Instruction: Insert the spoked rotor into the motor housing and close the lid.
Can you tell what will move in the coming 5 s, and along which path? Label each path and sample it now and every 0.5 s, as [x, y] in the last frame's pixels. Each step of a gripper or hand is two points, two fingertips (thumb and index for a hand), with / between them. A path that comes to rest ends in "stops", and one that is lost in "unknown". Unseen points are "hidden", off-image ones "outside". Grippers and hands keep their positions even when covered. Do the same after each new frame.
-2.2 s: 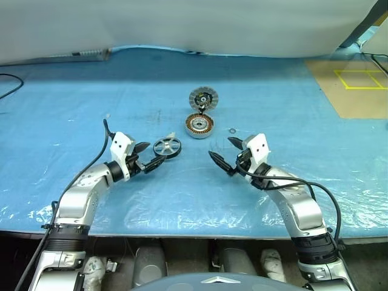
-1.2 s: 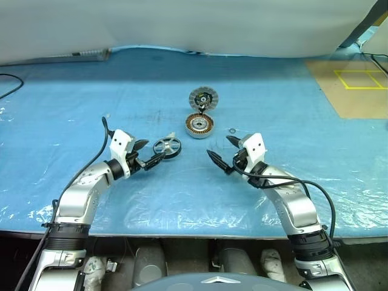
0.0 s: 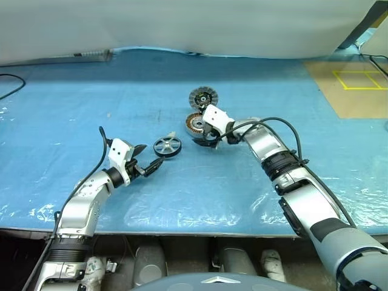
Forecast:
motor housing with copper coils: [199, 126] [199, 125] [198, 133] [202, 150] [204, 154] [203, 154] [201, 153] [199, 150] [195, 141] [192, 132] [192, 132]
round grey motor lid: [204, 99] [203, 99] [201, 107] [206, 122] [208, 126] [207, 125] [204, 125] [199, 121] [196, 113] [192, 105] [192, 105]
left gripper: [147, 145]/[165, 158] [147, 143]/[166, 155] [148, 146]/[166, 158] [149, 147]/[167, 159] [152, 145]/[170, 160] [162, 149]/[178, 169] [175, 159]/[190, 181] stops
right gripper: [192, 139]/[202, 122] [193, 139]/[199, 125] [195, 144]/[199, 133] [200, 163]/[204, 150] [204, 162]/[213, 144] [214, 150]/[227, 133] [222, 134]/[235, 129] [215, 131]/[227, 127] [214, 132]/[226, 128] [212, 133]/[226, 128] [204, 137]/[215, 126]
human hand: outside outside outside outside outside outside [246, 100]/[247, 100] [202, 116]/[201, 110] outside outside outside

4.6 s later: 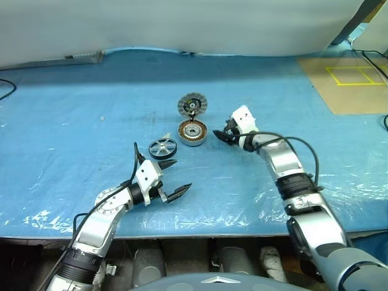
motor housing with copper coils: [192, 132] [192, 132] [192, 132] [192, 132] [192, 133] [193, 135] [199, 146] [203, 154] stops
round grey motor lid: [192, 105] [192, 105] [192, 105] [192, 104] [192, 105] [192, 108] [200, 120] [205, 126] stops
right gripper: [213, 130]/[227, 122] [202, 139]/[212, 126] [191, 147]/[198, 130] [189, 146]/[194, 130] [190, 145]/[194, 130] [191, 148]/[195, 135] [197, 160]/[201, 146] [199, 169]/[206, 151] [215, 152]/[227, 138] [223, 131]/[237, 123] [216, 130]/[227, 125]

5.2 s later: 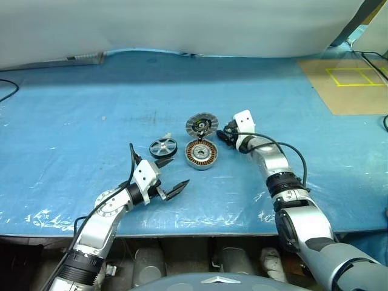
small metal washer: hidden [225, 136] [216, 137] [194, 149] [196, 152] [201, 152] stops
right gripper: [216, 132]/[226, 128] [223, 136]/[227, 135] [213, 139]/[217, 133] [192, 150]/[196, 145] [194, 153]/[198, 148] [192, 156]/[200, 144] [201, 151]/[203, 149] [198, 152]/[201, 149] stops

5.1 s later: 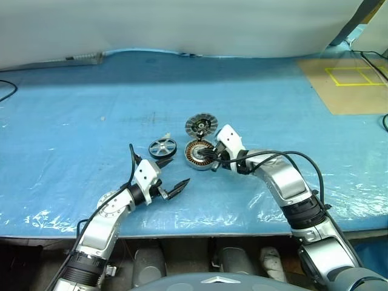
left gripper: [173, 158]/[190, 178] [173, 158]/[190, 178] [174, 158]/[191, 178] [167, 153]/[184, 172] [155, 145]/[172, 161] [146, 134]/[161, 148] [151, 122]/[160, 140] [161, 129]/[164, 148] [166, 134]/[167, 154] [167, 137]/[166, 158] [169, 139]/[166, 159]
right gripper: [197, 152]/[199, 150] [198, 152]/[200, 150] [198, 152]/[201, 150] [199, 152]/[202, 149] [201, 151]/[203, 149] [203, 151]/[205, 149] [205, 153]/[207, 151] stops

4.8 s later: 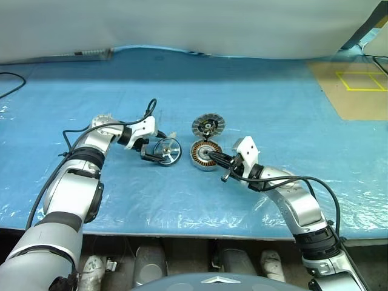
spoked rotor: [167, 152] [168, 151] [169, 150] [169, 149] [169, 151] [170, 151] [168, 150] [189, 149] [206, 150] [206, 150] [209, 154]
left gripper: [169, 139]/[166, 159] [169, 139]/[166, 158] [170, 140]/[167, 157] [170, 140]/[167, 157] [170, 142]/[166, 159] [171, 144]/[168, 156] [170, 143]/[168, 153] [190, 143]/[188, 153] [207, 144]/[205, 153] [206, 143]/[203, 153] [208, 141]/[202, 161]
right gripper: [207, 154]/[209, 152] [208, 154]/[209, 152] [208, 154]/[210, 152] [209, 155]/[210, 152] [209, 155]/[210, 153] [207, 152]/[209, 150] [223, 156]/[226, 154] [228, 169]/[230, 167] [223, 170]/[226, 169] stops

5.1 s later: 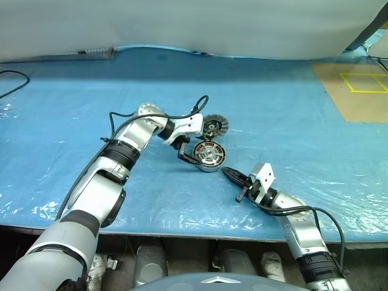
motor housing with copper coils: [209, 156] [205, 155] [203, 155] stops
round grey motor lid: [212, 127] [207, 126] [205, 126] [204, 133] [203, 142] [202, 151] stops
left gripper: [208, 140]/[202, 163] [196, 159]/[196, 162] [179, 163]/[181, 165] [176, 164]/[178, 165] [176, 164]/[178, 165] [176, 164]/[178, 165] [176, 165]/[177, 166] [175, 165]/[176, 167] [174, 160]/[175, 162] [172, 148]/[174, 150] [182, 140]/[181, 142]
right gripper: [221, 169]/[223, 167] [238, 137]/[241, 135] [218, 108]/[221, 105] [209, 119]/[213, 116] [205, 130]/[210, 125] [202, 141]/[207, 135] [196, 152]/[207, 136] [194, 156]/[206, 139] [193, 155]/[204, 140] stops

